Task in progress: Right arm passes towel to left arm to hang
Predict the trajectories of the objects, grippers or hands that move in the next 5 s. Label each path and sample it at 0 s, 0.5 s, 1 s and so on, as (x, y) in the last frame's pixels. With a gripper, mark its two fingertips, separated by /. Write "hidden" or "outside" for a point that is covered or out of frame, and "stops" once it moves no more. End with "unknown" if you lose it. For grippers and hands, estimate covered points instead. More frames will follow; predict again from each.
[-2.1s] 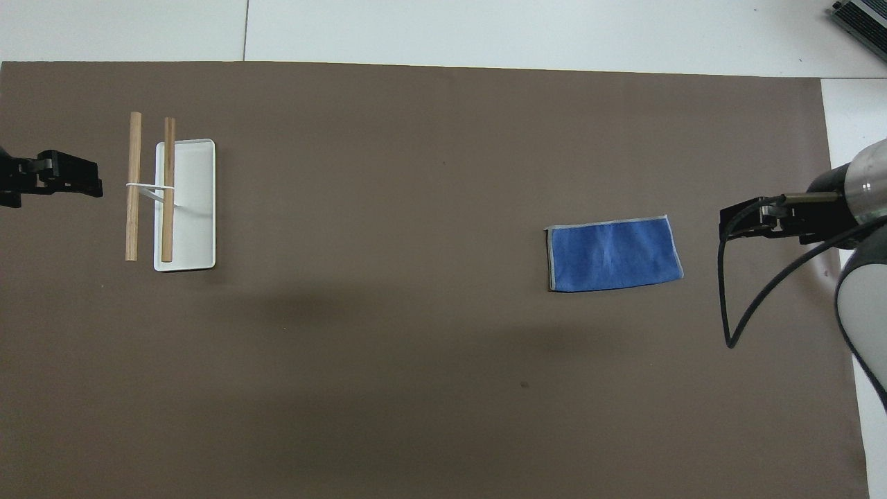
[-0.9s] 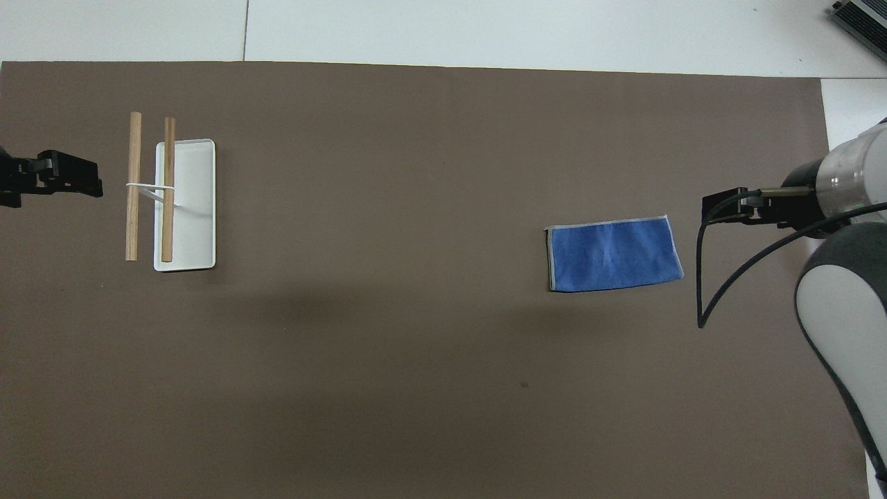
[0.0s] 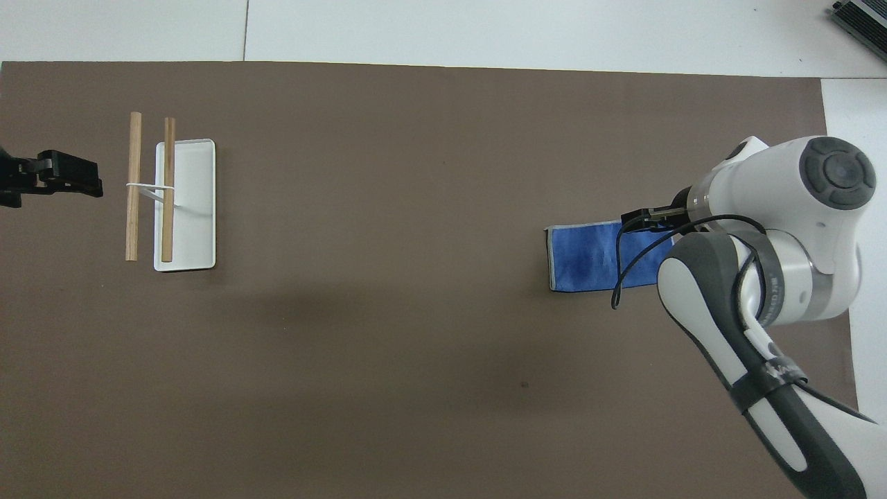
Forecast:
blue towel: (614, 254) (614, 254) (614, 254) (614, 254) (612, 253) (603, 250) (559, 238) (493, 220) (440, 214) (393, 220) (373, 216)
robot's left gripper: (93, 187)/(16, 198) (93, 187)/(16, 198) (93, 187)/(16, 198) (93, 187)/(16, 198) (93, 187)/(16, 198) (93, 187)/(16, 198) (93, 187)/(16, 198) (93, 187)/(16, 198) (131, 188)/(57, 198) (223, 181)/(170, 218) (289, 197)/(257, 250)
robot's right gripper: (684, 222)/(631, 226) (650, 238)/(602, 243) (642, 252)/(596, 257) (630, 256)/(585, 262) (622, 256)/(591, 260) (601, 256)/(599, 256) (562, 241)/(560, 241) (501, 224)/(499, 223) (447, 218)/(445, 217) (399, 220)/(398, 219) (383, 215)/(381, 214)

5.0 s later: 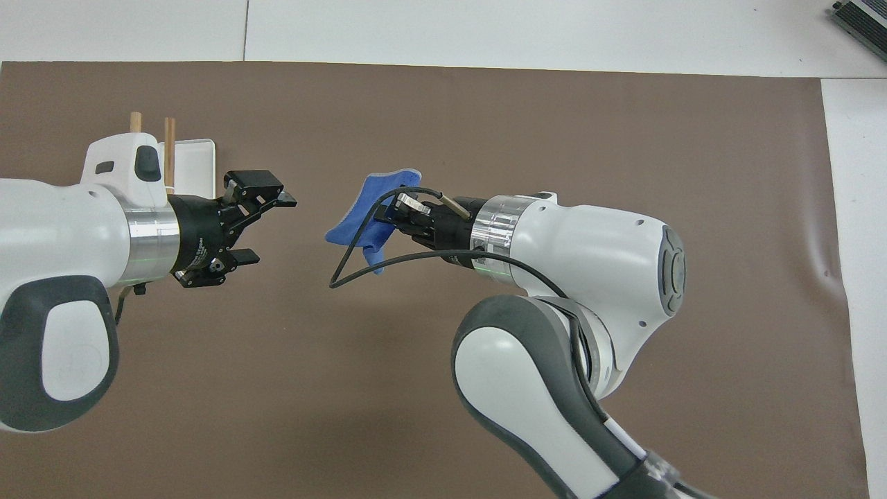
blue towel: (373, 216) (373, 216) (374, 216) (374, 216) (378, 217) (378, 220) (332, 225) (256, 209) (181, 201) (149, 196) (148, 200)
robot's left gripper: (287, 198)/(254, 251) (335, 197)/(317, 255) (352, 190)/(341, 249) (360, 186)/(354, 234) (358, 208)/(358, 209) (359, 208)/(359, 210) (316, 191)/(316, 192) (243, 174)/(242, 175) (149, 166)/(149, 167) (73, 153)/(73, 154) (88, 186)/(87, 187)
robot's right gripper: (383, 215)/(381, 214) (383, 216)/(381, 214) (382, 216)/(381, 214) (382, 216)/(380, 215) (382, 217)/(380, 215) (382, 218)/(380, 216) (425, 234)/(390, 209) (532, 249)/(484, 229) (615, 256)/(555, 245) (655, 250)/(595, 238) (714, 233)/(650, 220)

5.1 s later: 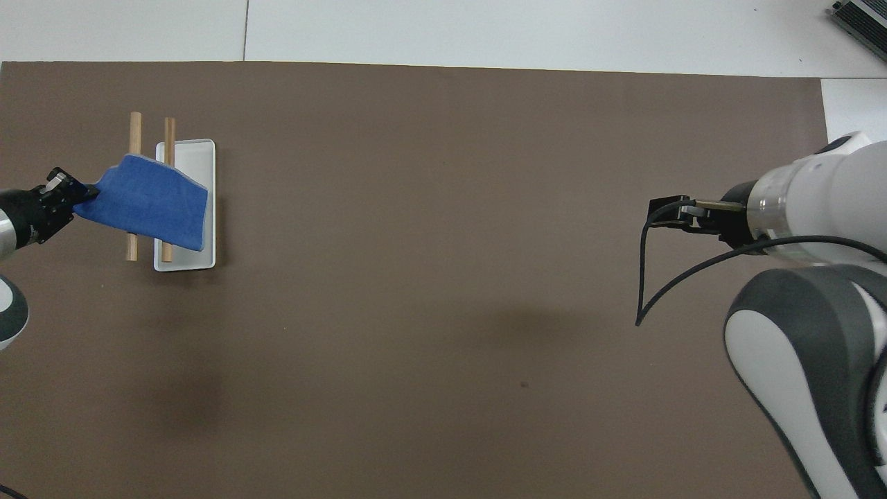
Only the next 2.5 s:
robot's left gripper: (93, 190)/(92, 191) (115, 211)/(114, 212) (121, 198)/(102, 226) (72, 207)/(40, 235) (26, 205)/outside (22, 197)/outside
robot's right gripper: (722, 232)/(658, 219) (784, 238)/(714, 220) (800, 240)/(728, 226) (798, 254)/(726, 240) stops

